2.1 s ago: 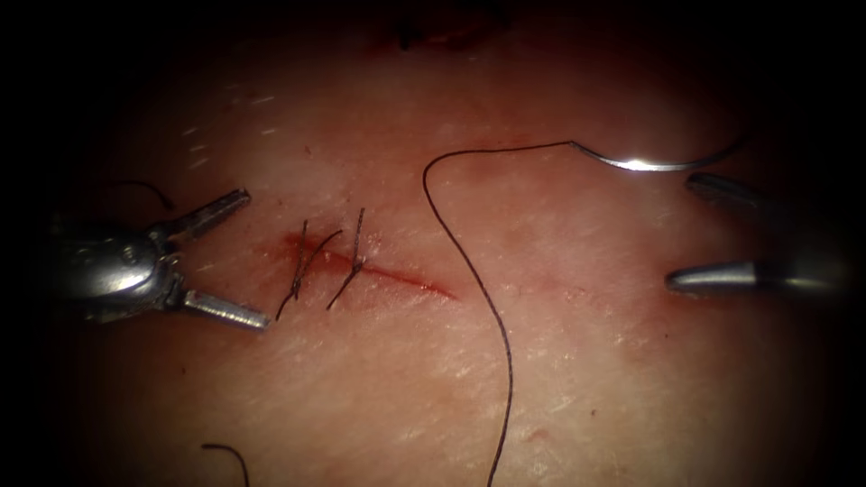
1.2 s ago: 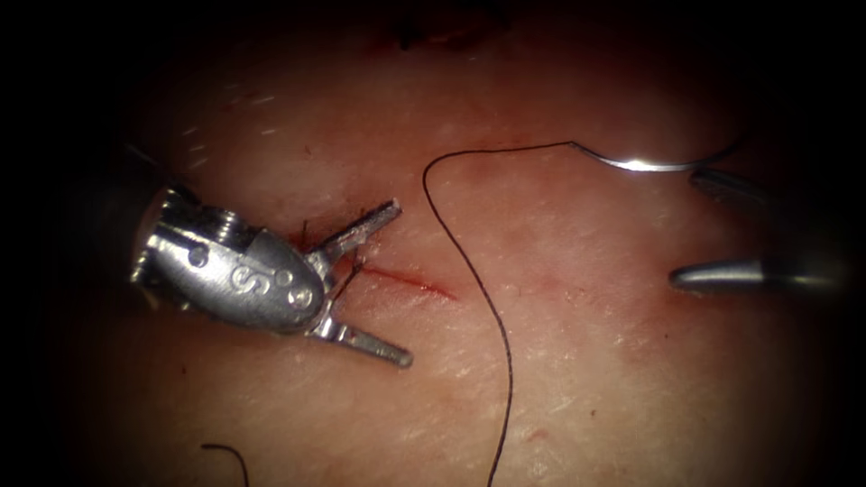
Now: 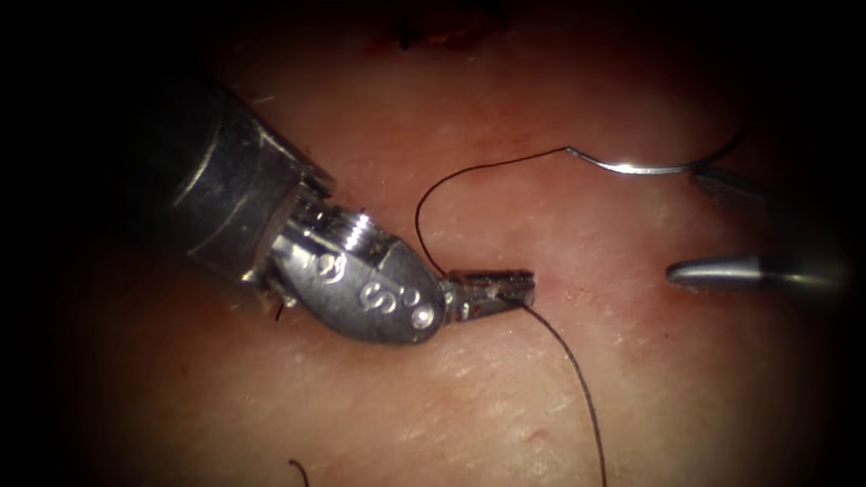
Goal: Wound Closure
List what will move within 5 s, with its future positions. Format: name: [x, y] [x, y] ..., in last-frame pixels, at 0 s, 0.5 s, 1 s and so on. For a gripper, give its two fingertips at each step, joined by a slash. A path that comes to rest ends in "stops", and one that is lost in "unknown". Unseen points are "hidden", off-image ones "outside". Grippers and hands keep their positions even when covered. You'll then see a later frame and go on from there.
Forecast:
curved suture needle: [656, 165] [566, 208] [436, 261] [402, 275] [399, 280] [399, 280] [403, 271] [410, 251] [418, 231] [408, 202] [383, 227]
black suture thread: [514, 300] [315, 264] [136, 255] [117, 243] [124, 270] [135, 284] [135, 284] hidden hidden hidden [228, 74]
left gripper: [533, 280]/[533, 295] [308, 199]/[308, 216] [149, 189]/[150, 207] outside outside [452, 81]/[468, 250] [489, 143]/[529, 264] [490, 180]/[515, 256] [491, 216]/[501, 248] [493, 224]/[494, 246] [477, 285]/[473, 310]
right gripper: [690, 174]/[667, 273] [696, 171]/[673, 270] [698, 170]/[675, 268] [696, 171]/[673, 270] [692, 174]/[668, 272] [690, 176]/[666, 274] [693, 175]/[669, 273] [694, 175]/[670, 274] [695, 176]/[671, 274] [696, 175]/[671, 274] [621, 164]/[604, 261]

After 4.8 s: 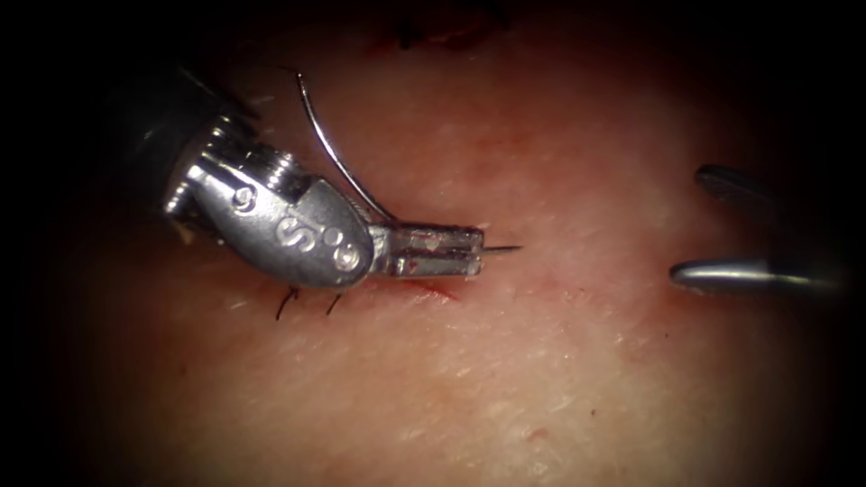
curved suture needle: [376, 202] [391, 257] [432, 288] [440, 292] [450, 292] [460, 290] [472, 279] [459, 212] [440, 164] [426, 145] [422, 150]
black suture thread: [230, 74] [225, 73] [233, 81] [240, 79] [245, 76] [248, 70] [244, 49] [237, 41] [216, 34] [203, 34] [203, 34]
left gripper: [482, 239]/[480, 264] [472, 337]/[464, 364] [499, 374]/[487, 403] [507, 381]/[493, 410] [518, 381]/[505, 409] [519, 363]/[498, 415] [478, 265]/[411, 438] [372, 284]/[365, 425] [352, 315]/[357, 331] [361, 326]/[365, 342] [369, 330]/[374, 348]
right gripper: [697, 173]/[671, 273] [534, 153]/[528, 248] [441, 147]/[448, 222] [416, 189]/[421, 247] [412, 211]/[413, 256] [403, 230]/[405, 257] [407, 211]/[407, 222] [410, 124]/[407, 138] [399, 60]/[386, 84] [376, 61]/[364, 82] [376, 69]/[360, 93]

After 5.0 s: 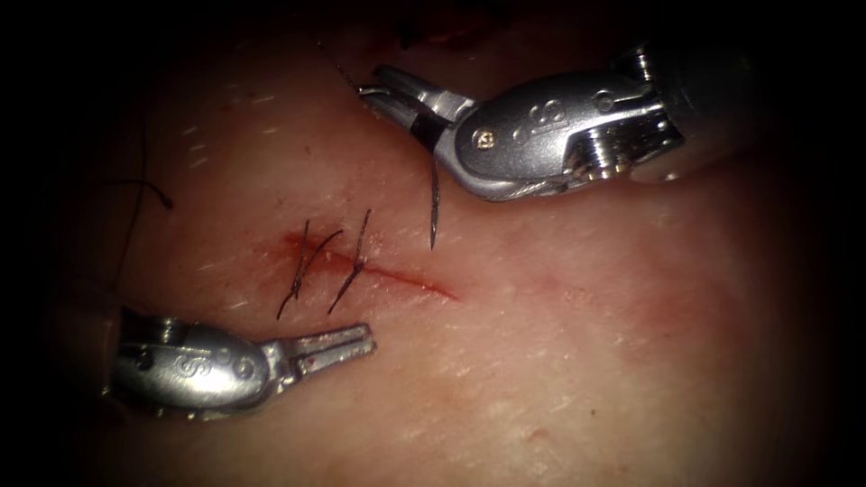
curved suture needle: [422, 150] [421, 150] [417, 162] [417, 191] [418, 202] [414, 227] [422, 234] [444, 218] [405, 233] [410, 231] [415, 229]
black suture thread: [203, 34] [203, 34] [203, 34] [223, 41] [227, 41] [230, 47] [250, 47] [287, 41] [235, 81] [249, 68] [263, 55]
left gripper: [369, 330]/[374, 348] [367, 329]/[371, 346] [365, 330]/[369, 346] [392, 317]/[398, 329] [419, 323]/[422, 334] [407, 333]/[409, 345] [398, 341]/[398, 352] [388, 344]/[388, 356] [375, 346]/[375, 357] [372, 348]/[372, 360] [369, 350]/[369, 362]
right gripper: [376, 69]/[360, 93] [379, 66]/[361, 93] [379, 78]/[360, 106] [376, 110]/[357, 137] [377, 122]/[360, 147] [375, 149]/[359, 174] [394, 156]/[377, 180] [440, 129]/[417, 146] [363, 158]/[344, 184] [378, 152]/[358, 174] [393, 145]/[372, 163]

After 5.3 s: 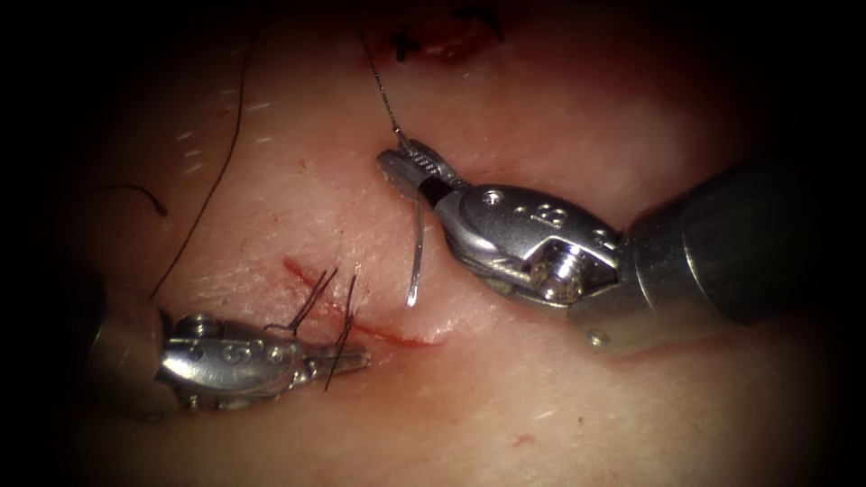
curved suture needle: [418, 227] [420, 227] [410, 232] [391, 240] [399, 247] [421, 244] [427, 238] [424, 235] [420, 232] [420, 229] [425, 225]
black suture thread: [271, 47] [280, 47] [275, 47] [260, 47] [273, 47] [291, 47] [296, 47] [291, 47] [286, 47] stops
right gripper: [402, 141]/[380, 157] [408, 145]/[386, 158] [395, 155]/[376, 167] [369, 170]/[356, 182] [389, 181]/[378, 192] [420, 184]/[410, 195] [430, 173]/[418, 191] [429, 158]/[411, 198] [428, 144]/[403, 205] [421, 149]/[402, 198] [414, 165]/[407, 185]

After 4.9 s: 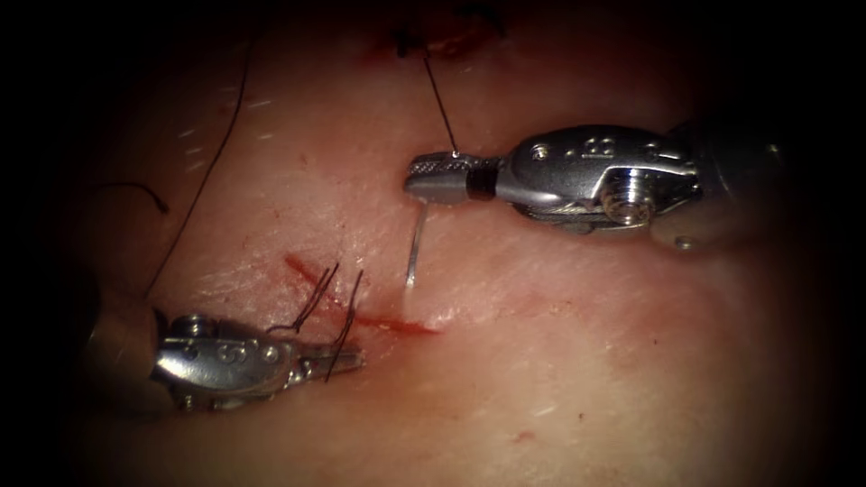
curved suture needle: [422, 226] [431, 226] [429, 234] [426, 231] [416, 257] [404, 303] [428, 272] [428, 274] [427, 276] [425, 278] [419, 303]
black suture thread: [281, 47] [293, 47] [309, 47] [317, 47] [316, 49] [326, 60] [332, 73] [333, 65] [314, 68] [285, 83] [274, 117]
left gripper: [363, 352]/[363, 364] [361, 354]/[361, 366] [356, 357]/[356, 369] [353, 359]/[353, 371] [354, 361]/[354, 373] [358, 358]/[359, 371] [369, 356]/[372, 371] [390, 327]/[404, 393] [409, 327]/[422, 392] [430, 342]/[435, 381] [434, 377]/[432, 404]
right gripper: [411, 164]/[405, 185] [416, 172]/[410, 188] [410, 185]/[406, 198] [408, 187]/[405, 198] [399, 212]/[397, 223] [400, 255]/[392, 270] [451, 203]/[415, 242] [493, 231]/[463, 271] [497, 248]/[468, 292] [499, 250]/[471, 296] [511, 250]/[488, 300]

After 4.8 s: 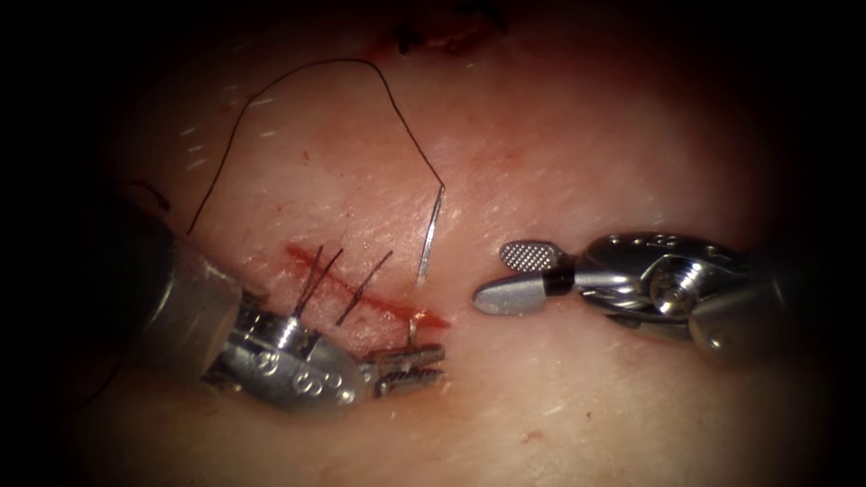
curved suture needle: [424, 279] [412, 339] [382, 208] [366, 139] [402, 265] [432, 282] [433, 280] [434, 279] [499, 269] [494, 265] [483, 269]
black suture thread: [268, 92] [283, 155] [326, 177] [358, 171] [358, 173] [365, 178] [364, 175] [363, 173] [383, 173] [384, 168] [380, 166]
left gripper: [442, 352]/[442, 375] [420, 416]/[416, 447] [409, 237]/[411, 275] [408, 158]/[416, 195] [435, 342]/[439, 373] [470, 365]/[474, 393] [476, 363]/[479, 390] [482, 361]/[483, 388] [371, 367]/[375, 432] [387, 307]/[387, 318] [405, 295]/[402, 304]
right gripper: [501, 252]/[474, 299] [527, 248]/[508, 302] [537, 230]/[520, 287] [534, 213]/[521, 265] [507, 221]/[496, 262] [463, 234]/[447, 264] [429, 238]/[419, 259] [395, 242]/[391, 253] [464, 211]/[460, 221] [460, 199]/[456, 208] [450, 202]/[446, 213]

